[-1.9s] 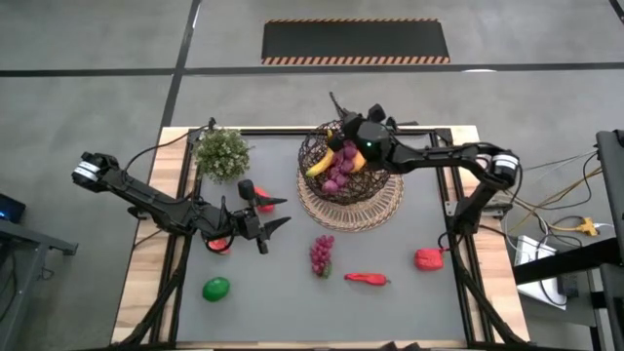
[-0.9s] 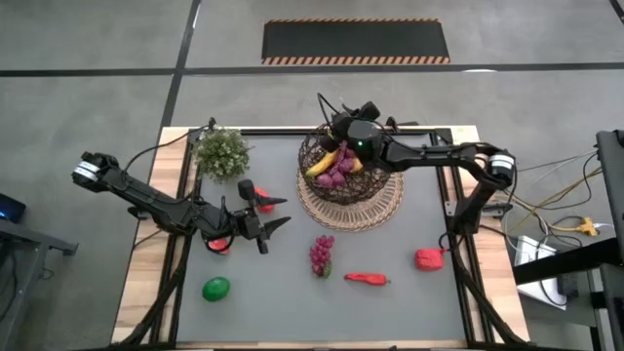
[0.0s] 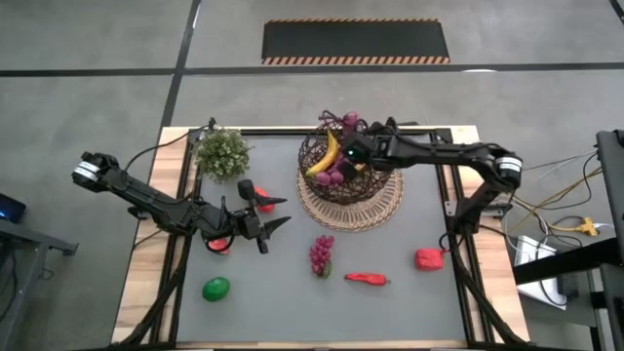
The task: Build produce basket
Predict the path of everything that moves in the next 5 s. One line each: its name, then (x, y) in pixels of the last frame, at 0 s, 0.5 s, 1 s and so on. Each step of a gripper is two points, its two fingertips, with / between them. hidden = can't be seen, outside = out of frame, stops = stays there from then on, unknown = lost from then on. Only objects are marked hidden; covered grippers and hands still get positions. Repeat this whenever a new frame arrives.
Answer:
robot's left gripper: (287, 200)/(290, 214) (287, 200)/(290, 214) (287, 203)/(291, 218) (295, 214)/(299, 227) (306, 215)/(311, 229) (307, 210)/(312, 223) (293, 214)/(300, 226) (233, 216)/(242, 226) (230, 213)/(242, 228) (231, 216)/(242, 231) (236, 220)/(243, 229)
robot's right gripper: (354, 146)/(354, 146) (346, 147)/(346, 147) (346, 168)/(346, 168) (345, 219)/(345, 219) (351, 228)/(351, 228) (361, 216)/(361, 216) stops

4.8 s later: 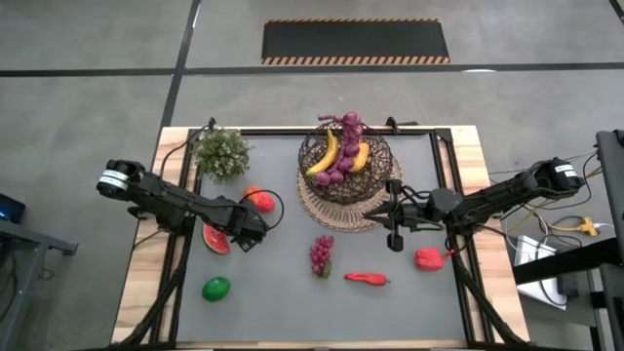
yellow-orange lemon: hidden (267, 224) (290, 230) (308, 232) (309, 219) (310, 216) (312, 218) (313, 220) (320, 216) (330, 206) (339, 192)
robot's left gripper: (233, 218)/(243, 230) (263, 223)/(270, 233) (305, 230)/(310, 244) (306, 224)/(311, 239) (307, 209)/(313, 222) (307, 210)/(313, 224) (310, 213)/(314, 227) (310, 213)/(315, 229) (308, 209)/(315, 232) (295, 196)/(301, 220) (291, 196)/(297, 219)
robot's right gripper: (362, 216)/(362, 216) (361, 217)/(361, 217) (361, 217)/(361, 217) (360, 218)/(360, 214) (347, 228)/(345, 211) (312, 227)/(312, 209) (310, 222)/(311, 207) (310, 220)/(311, 211) (315, 219)/(315, 210) (331, 189)/(333, 181) (347, 163)/(352, 158)

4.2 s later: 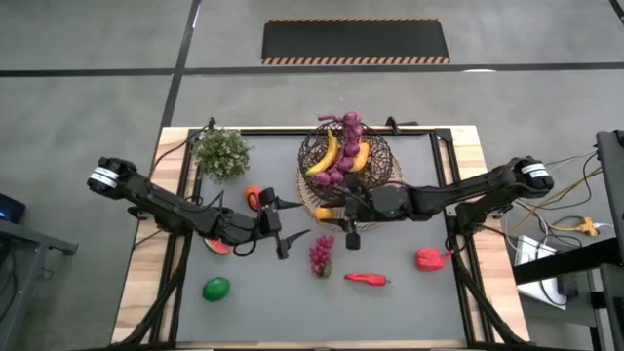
yellow-orange lemon: (325, 214) (334, 200) (343, 187) (350, 176) (353, 173) (352, 177) stops
robot's left gripper: (303, 205)/(309, 228) (293, 198)/(299, 221) stops
robot's right gripper: (320, 216)/(320, 207) (337, 172)/(341, 165) (349, 165)/(354, 160) (346, 171)/(353, 167) (344, 173)/(355, 166) (345, 170)/(355, 164) (340, 187)/(346, 178) (338, 212)/(342, 200) (340, 230)/(341, 218) (344, 243)/(344, 231) (351, 262)/(349, 250)

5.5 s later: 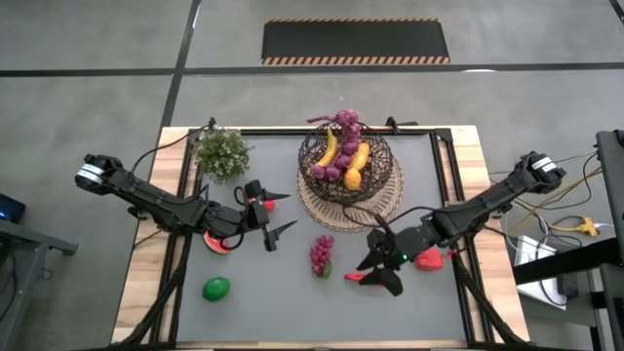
red chili pepper: (368, 279) (368, 279) (368, 279) (365, 279) (361, 279) (352, 259) (344, 220) (348, 198) (352, 184) (351, 196) (351, 208)
robot's left gripper: (290, 196)/(297, 219) (290, 197)/(296, 220) (289, 197)/(296, 220) (289, 197)/(296, 219) (289, 198)/(296, 221) (289, 198)/(296, 221) (289, 198)/(296, 221) (289, 198)/(296, 220) (294, 197)/(302, 219) (317, 207)/(321, 231) (340, 204)/(345, 225)
robot's right gripper: (359, 282)/(357, 271) (359, 291)/(360, 279) (379, 290)/(379, 276) (374, 289)/(375, 275) (371, 288)/(371, 284) (359, 271)/(358, 267) (351, 192)/(349, 191) (364, 160)/(365, 155) (356, 202)/(355, 197) (355, 226)/(355, 221) (355, 226)/(355, 221)

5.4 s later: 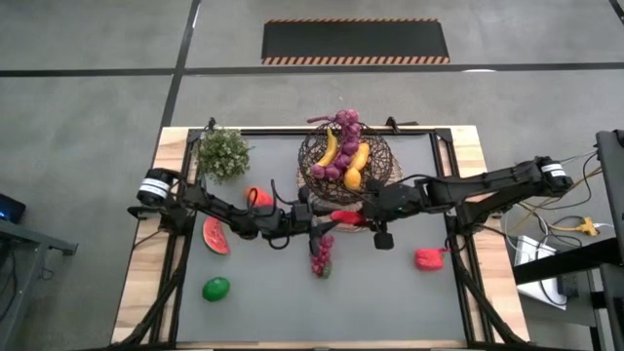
red chili pepper: (350, 217) (347, 217) (336, 223) (320, 233) (319, 220) (319, 219) (318, 216) (322, 195) (348, 165) (360, 165) (368, 164)
robot's left gripper: (341, 211)/(343, 217) (341, 213)/(341, 215) (327, 219)/(327, 221) (308, 225)/(308, 229) (307, 215)/(307, 219) (308, 213)/(308, 216) (311, 212)/(311, 219) (308, 201)/(309, 223) (285, 189)/(289, 209) stops
robot's right gripper: (354, 224)/(353, 217) (353, 218)/(350, 202) (370, 208)/(368, 193) (370, 224)/(367, 208) (334, 228)/(333, 209) (336, 230)/(333, 212) (332, 222)/(331, 215) (325, 202)/(325, 196) (359, 151)/(362, 146) (357, 156)/(359, 153) (368, 148)/(371, 145)

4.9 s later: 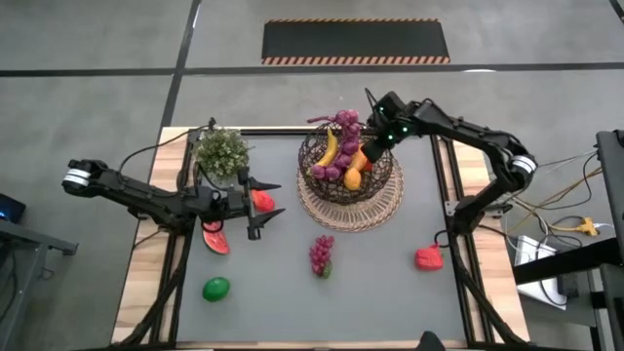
grape bunch with green leaf: (322, 255) (322, 255) (322, 255) (322, 255) (321, 256) (320, 256) (319, 256) (318, 254) (322, 227) (332, 161) (329, 138)
robot's right gripper: (367, 150)/(369, 148) (369, 135)/(377, 129) (346, 163)/(351, 155) (338, 215)/(339, 204) (337, 251)/(330, 240) (331, 260)/(324, 253) (322, 255)/(321, 254) (322, 256)/(322, 256) (321, 226)/(321, 226) (337, 157)/(337, 157) (333, 130)/(333, 130)

